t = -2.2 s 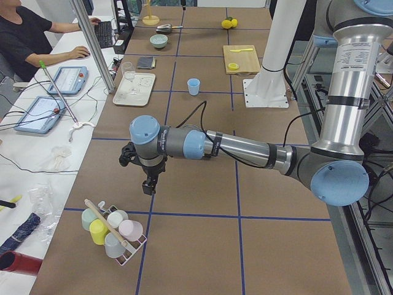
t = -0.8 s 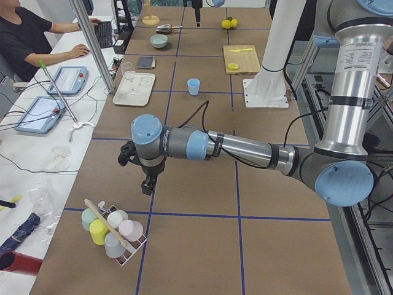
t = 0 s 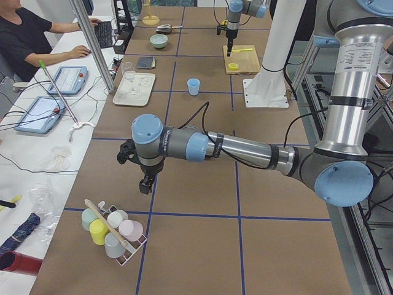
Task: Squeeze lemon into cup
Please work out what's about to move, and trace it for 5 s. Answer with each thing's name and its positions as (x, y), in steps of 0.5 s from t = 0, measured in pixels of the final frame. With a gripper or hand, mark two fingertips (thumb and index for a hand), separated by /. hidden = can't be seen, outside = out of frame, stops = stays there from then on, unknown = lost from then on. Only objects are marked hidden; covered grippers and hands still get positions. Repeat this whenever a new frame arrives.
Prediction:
yellow lemon slice: (233, 66) (233, 66) (233, 66) (233, 66) (233, 66) (233, 66) (233, 65) (233, 65) (232, 63) (231, 61) (227, 61)
robot's right gripper: (228, 56)/(228, 50) (234, 65)/(236, 59) (235, 68)/(236, 62) (235, 69)/(236, 63) (235, 70)/(236, 63) (235, 70)/(236, 64) (234, 70)/(235, 65) (234, 68)/(234, 64) (232, 66)/(233, 63) (232, 63)/(233, 60) (229, 63)/(230, 60)

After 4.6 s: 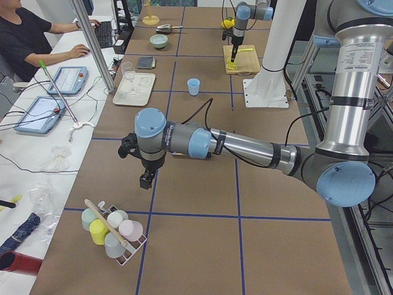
yellow lemon slice: (231, 61) (226, 61) (217, 64) (205, 67) (194, 71) (192, 74) (193, 78) (193, 82) hidden hidden hidden
robot's left gripper: (149, 186)/(160, 167) (150, 187)/(160, 167) (151, 188)/(161, 169) (151, 188)/(161, 169) (151, 186)/(161, 167) (151, 186)/(161, 166) (151, 185)/(161, 165) (152, 184)/(163, 165) (155, 184)/(165, 165) (157, 179)/(166, 160) (174, 155)/(179, 138)
robot's right gripper: (232, 62)/(233, 60) (228, 62)/(229, 60) (219, 64)/(220, 62) (206, 67)/(208, 65) (194, 72)/(196, 70) (190, 80)/(193, 78) (192, 83)/(195, 80) (193, 84)/(197, 80) (193, 84)/(198, 78) (195, 67)/(200, 61) (196, 52)/(198, 46)

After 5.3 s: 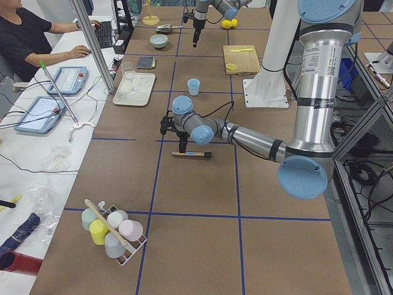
steel muddler with black tip: (192, 154) (192, 154) (192, 154) (192, 153) (187, 135) (180, 109) (180, 92) (181, 75) (181, 67) (182, 68) (184, 69)
hand on the right: (96, 26)/(101, 25) (96, 26)/(101, 25) (88, 29)/(92, 28) (63, 39)/(67, 37) outside outside outside outside outside outside outside
robot's left gripper: (183, 152)/(186, 137) (184, 159)/(186, 145) (182, 161)/(183, 148) (185, 158)/(187, 150) (183, 149)/(184, 145) (174, 112)/(175, 108) (170, 77)/(172, 73) (170, 66)/(173, 62) (176, 63)/(178, 60) (178, 66)/(180, 63) (180, 65)/(182, 62)
robot's right gripper: (195, 48)/(197, 41) (195, 46)/(196, 39) (195, 47)/(197, 40) (195, 47)/(197, 40) (195, 47)/(197, 40) (195, 46)/(197, 40) (194, 45)/(196, 39) (191, 41)/(193, 34) (190, 34)/(192, 27) stops

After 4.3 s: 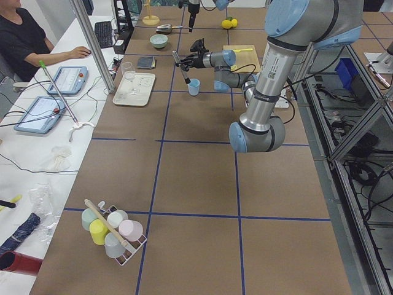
steel muddler with black tip: (181, 67) (183, 69) (185, 70) (187, 72) (188, 75) (189, 69) (189, 62) (187, 65) (177, 92) (168, 119) (167, 135)
robot's left gripper: (176, 66)/(178, 63) (179, 65)/(181, 62) (181, 66)/(184, 63) (182, 70)/(184, 68) (183, 73)/(186, 70) (184, 74)/(186, 71) (185, 65)/(187, 63) (183, 53)/(186, 51) (170, 78)/(172, 76) (156, 111)/(159, 109) (165, 148)/(167, 145)

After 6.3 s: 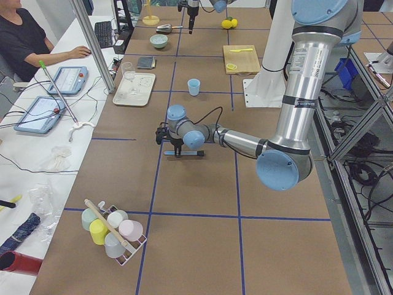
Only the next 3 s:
robot's left gripper: (178, 157)/(179, 153) (178, 157)/(179, 153) (176, 155)/(178, 142) (154, 153)/(161, 139) (137, 198)/(147, 179) (152, 209)/(160, 187) (155, 207)/(164, 185)
robot's right gripper: (190, 35)/(192, 28) (190, 35)/(192, 28) (190, 35)/(192, 28) (189, 27)/(190, 20) (188, 10)/(188, 5) stops

